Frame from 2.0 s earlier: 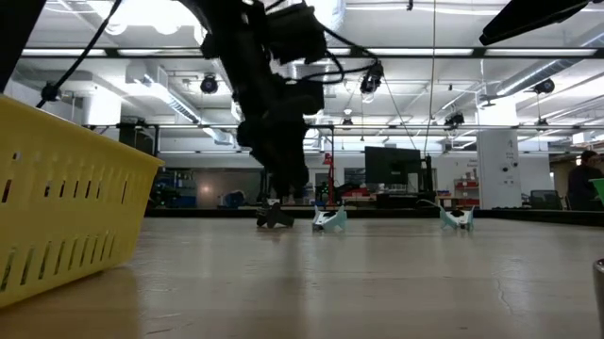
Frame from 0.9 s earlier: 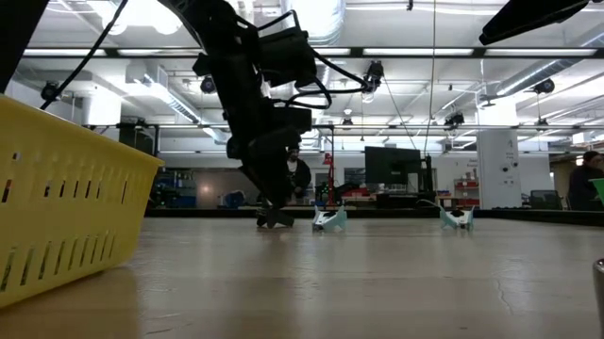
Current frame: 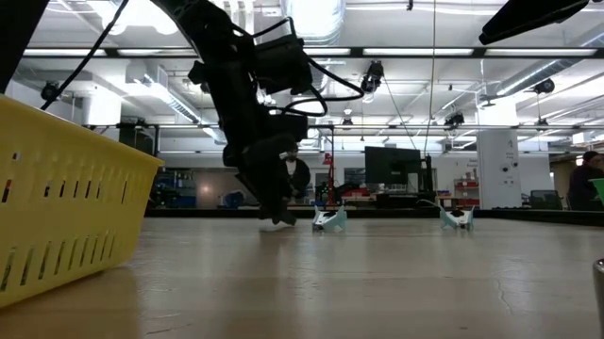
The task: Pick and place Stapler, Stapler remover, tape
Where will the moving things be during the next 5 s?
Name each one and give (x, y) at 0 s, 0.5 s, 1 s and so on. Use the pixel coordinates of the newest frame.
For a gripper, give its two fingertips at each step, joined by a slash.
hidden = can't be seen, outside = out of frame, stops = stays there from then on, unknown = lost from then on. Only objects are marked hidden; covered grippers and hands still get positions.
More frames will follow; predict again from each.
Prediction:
black staple remover: (277, 214) (263, 211) (176, 96) hidden hidden hidden hidden hidden hidden hidden hidden
robot's left gripper: (271, 208)/(273, 209) (256, 204)/(258, 205) (163, 71)/(164, 61) outside outside outside outside (17, 22)/outside (223, 98)/(245, 78) (272, 175)/(296, 165) (294, 204)/(319, 197)

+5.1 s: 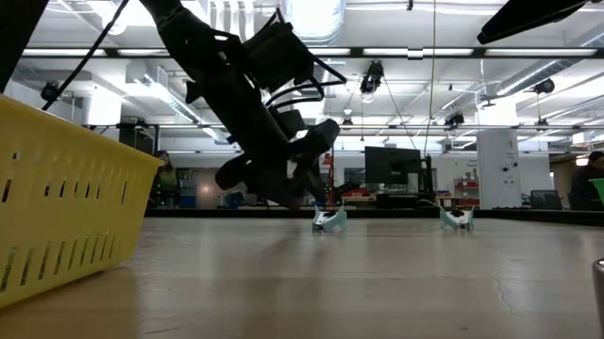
mint green staple remover: (329, 219) (329, 219) (328, 220) (322, 220) (270, 147) (214, 54) hidden hidden hidden hidden hidden
robot's left gripper: (295, 204)/(320, 197) (297, 207)/(317, 201) (298, 214)/(313, 210) (307, 211)/(311, 210) (280, 165)/(281, 165) (162, 0)/outside outside outside outside outside outside

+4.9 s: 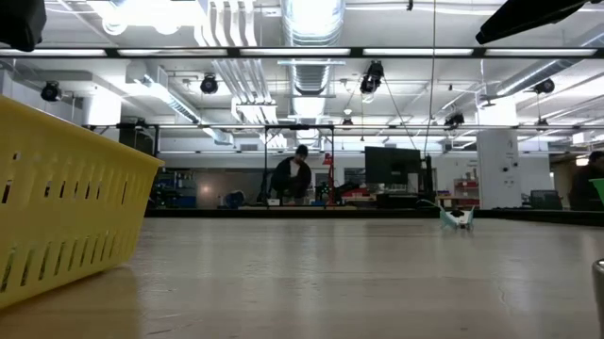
robot's left gripper: outside outside outside outside (265, 20)/outside (307, 98)/(322, 86) (308, 76)/(323, 60) (304, 30)/(319, 18) (304, 1)/outside stops
robot's right gripper: (483, 35)/(479, 41) (483, 35)/(478, 41) (483, 35)/(478, 42) (483, 35)/(478, 42) (483, 35)/(478, 41) (483, 35)/(478, 41) (452, 77)/(459, 84) (453, 155)/(466, 156) (469, 188)/(488, 188) (459, 199)/(474, 201) (465, 209)/(475, 211)

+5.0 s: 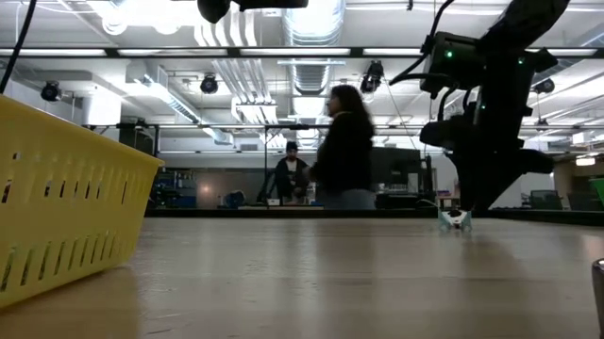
mint green staple remover: (455, 218) (456, 218) (444, 207) (393, 144) (367, 70) (351, 39) (343, 25) (341, 19) (342, 19) (344, 18) (339, 29)
robot's left gripper: (304, 2)/outside (304, 2)/outside (302, 15)/(315, 4) (295, 34)/(305, 30) (304, 44)/(310, 40) (316, 27)/(322, 21) (318, 24)/(325, 18) (321, 20)/(328, 13) (325, 15)/(326, 14) (326, 14)/(326, 14) (322, 25)/(322, 25)
robot's right gripper: (465, 209)/(475, 211) (467, 211)/(469, 211) (449, 202)/(449, 202) (395, 139)/(395, 139) (367, 58)/(367, 58) (356, 20)/(356, 20) (350, 11)/(350, 11) (350, 9)/(350, 9) (350, 9)/(350, 9) (350, 9)/(350, 9) (361, 23)/(361, 35)

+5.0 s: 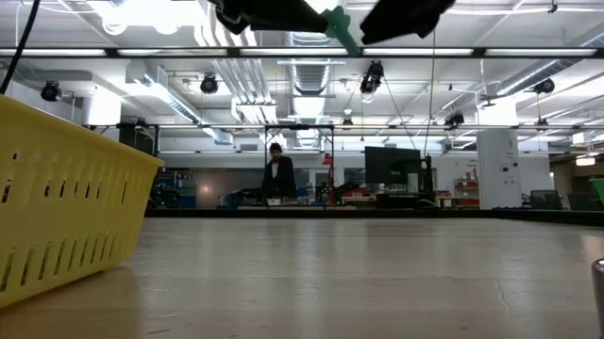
mint green staple remover: (339, 29) (298, 47) (19, 8) hidden hidden hidden hidden hidden hidden hidden hidden
robot's left gripper: (322, 25)/(322, 25) (283, 38)/(283, 38) outside outside outside outside outside (168, 1)/(168, 0) (246, 58)/(246, 57) (187, 53)/(186, 52) (155, 72)/(154, 72)
robot's right gripper: (361, 23)/(361, 35) (398, 66)/(395, 75) (426, 123)/(422, 124) (423, 122)/(420, 123) (423, 122)/(420, 123) (423, 122)/(420, 123) (416, 120)/(415, 120) (384, 84)/(384, 84) (384, 66)/(384, 66) (439, 56)/(439, 56) (469, 73)/(469, 73)

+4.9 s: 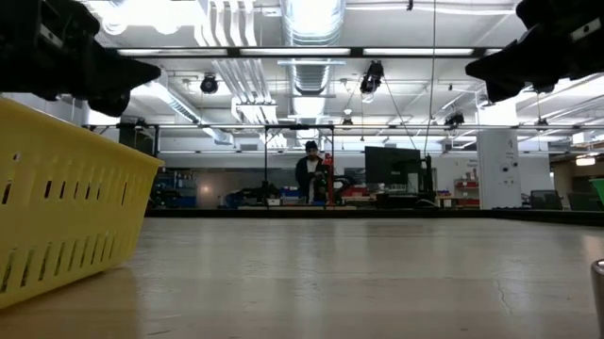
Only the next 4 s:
robot's left gripper: (158, 64)/(158, 64) (140, 68)/(139, 67) (140, 81)/(139, 80) stops
robot's right gripper: (465, 69)/(465, 69) (485, 85)/(484, 85) (484, 97)/(484, 97) (477, 101)/(477, 101) stops

